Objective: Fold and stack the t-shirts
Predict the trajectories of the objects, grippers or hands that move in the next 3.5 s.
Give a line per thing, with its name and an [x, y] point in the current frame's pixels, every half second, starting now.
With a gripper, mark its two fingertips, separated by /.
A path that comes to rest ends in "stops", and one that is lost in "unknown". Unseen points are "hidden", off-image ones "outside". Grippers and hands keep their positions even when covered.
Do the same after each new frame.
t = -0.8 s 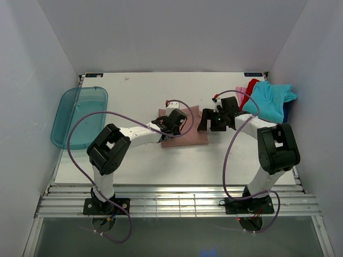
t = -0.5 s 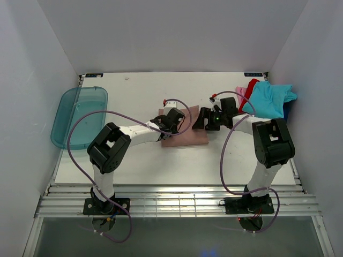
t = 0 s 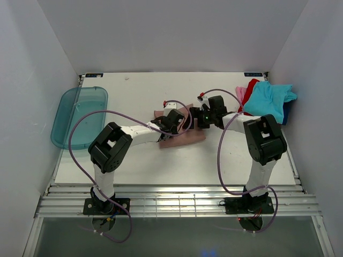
dusty pink folded t-shirt: [180, 126] [176, 127] [183, 127] [209, 113] [236, 96] [255, 92] [263, 98] [262, 104]
robot's left gripper: [171, 130]/[171, 130] [171, 130]/[171, 130] [170, 125]/[170, 125] [163, 123]/[163, 123] [157, 134]/[157, 134] [156, 138]/[156, 138] [153, 140]/[153, 140] [152, 140]/[152, 140]
robot's right gripper: [183, 128]/[193, 127] [181, 129]/[185, 128] [187, 127]/[188, 127] [214, 111]/[215, 110] [244, 84]/[246, 84] [272, 87]/[274, 87] [279, 97]/[281, 97] [268, 106]/[285, 109]

